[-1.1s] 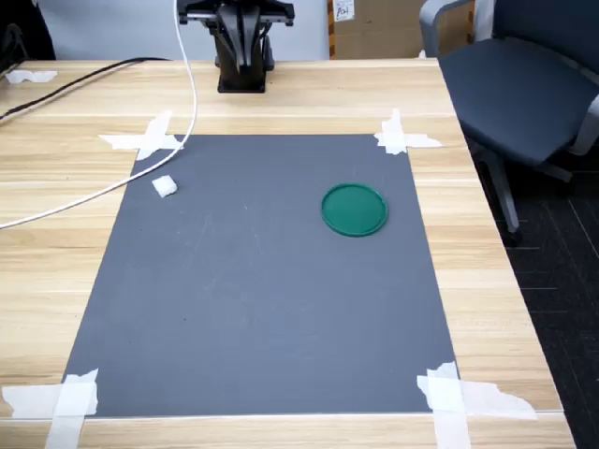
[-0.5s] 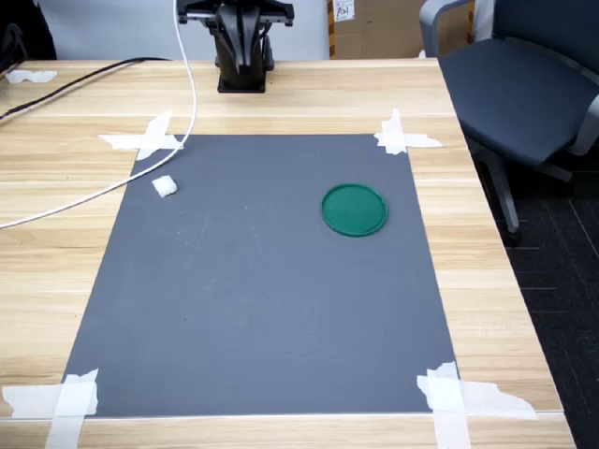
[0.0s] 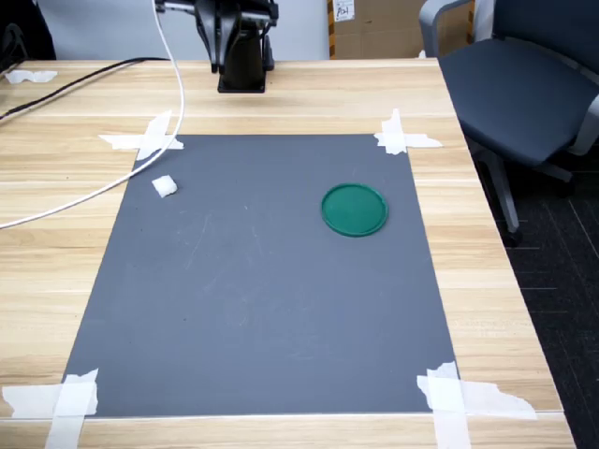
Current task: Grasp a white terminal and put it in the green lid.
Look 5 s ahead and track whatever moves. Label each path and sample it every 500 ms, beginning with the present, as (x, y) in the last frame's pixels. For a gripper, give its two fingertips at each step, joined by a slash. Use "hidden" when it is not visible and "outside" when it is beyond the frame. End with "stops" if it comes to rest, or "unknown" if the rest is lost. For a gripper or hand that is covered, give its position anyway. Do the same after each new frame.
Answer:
gripper: (222, 73)/(222, 73) (179, 91)/(179, 91) (150, 116)/(150, 116) (156, 132)/(156, 132) (154, 157)/(153, 158) (167, 157)/(140, 177) (171, 155)/(137, 175) (176, 168)/(141, 187) (184, 174)/(151, 193) (174, 182)/(155, 191) (176, 174)/(155, 184)

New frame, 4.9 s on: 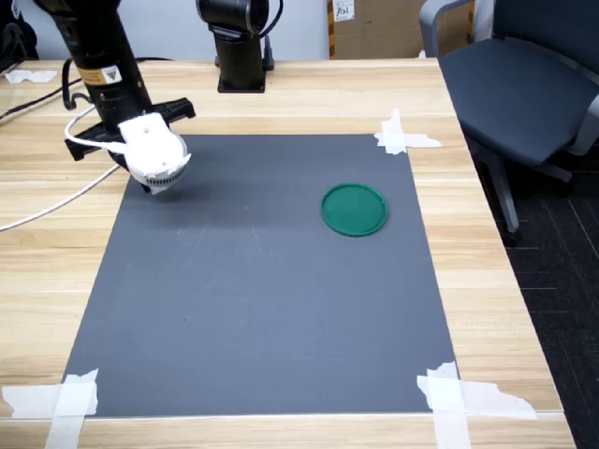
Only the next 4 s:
white terminal block: (157, 184) (234, 166) (317, 155) hidden hidden hidden (346, 201) stops
gripper: (170, 178)/(149, 187) (240, 161)/(221, 172) (318, 149)/(306, 163) (345, 172)/(337, 187) (346, 190)/(339, 205) (361, 192)/(347, 216) (389, 161)/(374, 175) (320, 76)/(320, 76) (244, 54)/(243, 54)

